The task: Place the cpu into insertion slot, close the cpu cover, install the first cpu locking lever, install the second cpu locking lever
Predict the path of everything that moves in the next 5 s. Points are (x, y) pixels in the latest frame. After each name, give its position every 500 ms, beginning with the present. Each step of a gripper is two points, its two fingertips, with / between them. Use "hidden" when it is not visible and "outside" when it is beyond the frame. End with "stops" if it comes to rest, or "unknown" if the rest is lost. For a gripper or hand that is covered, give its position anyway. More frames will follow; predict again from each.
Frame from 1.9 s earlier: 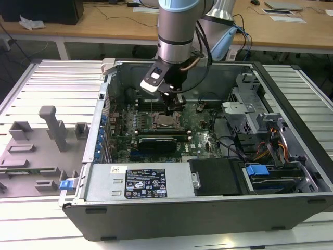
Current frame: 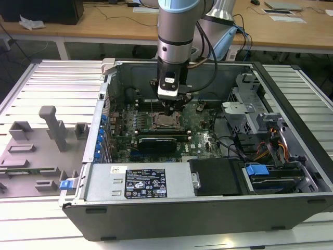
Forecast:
gripper: (169, 114)/(169, 114) (169, 114)/(169, 114) (169, 114)/(169, 114) (169, 114)/(169, 114) (169, 114)/(169, 114) (168, 116)/(168, 116) (166, 117)/(166, 117) (164, 117)/(164, 117) (162, 118)/(162, 118) (160, 118)/(160, 118) (159, 118)/(159, 118)

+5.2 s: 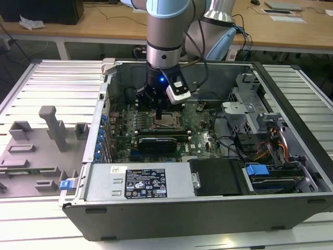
gripper: (159, 118)/(159, 118) (158, 118)/(158, 118) (157, 119)/(157, 119) (157, 120)/(156, 120) (156, 120)/(156, 120) (158, 120)/(157, 120) (158, 119)/(157, 119) (158, 118)/(158, 118) (164, 118)/(163, 118) (165, 116)/(165, 116) (165, 112)/(165, 112)

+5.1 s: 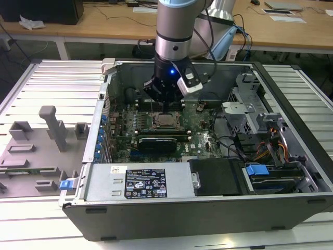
gripper: (165, 111)/(165, 111) (166, 108)/(165, 108) (166, 108)/(165, 108) (166, 108)/(165, 108) (165, 108)/(165, 108) (164, 108)/(163, 108) (159, 108)/(159, 108) (155, 108)/(154, 108) (149, 108)/(148, 108) (147, 106)/(146, 106) (146, 101)/(146, 101)

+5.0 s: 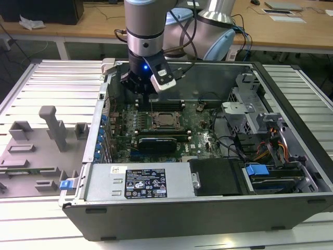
metal CPU locking lever: (151, 106) (151, 106) (153, 106) (159, 107) (163, 108) stops
gripper: (146, 101)/(146, 101) (146, 97)/(146, 97) (147, 97)/(147, 97) (155, 97)/(154, 97) (159, 97)/(159, 97) (160, 97)/(160, 97) (165, 97)/(165, 97) (166, 98)/(166, 98) (166, 99)/(166, 99) (167, 101)/(166, 101) (167, 102)/(167, 102)

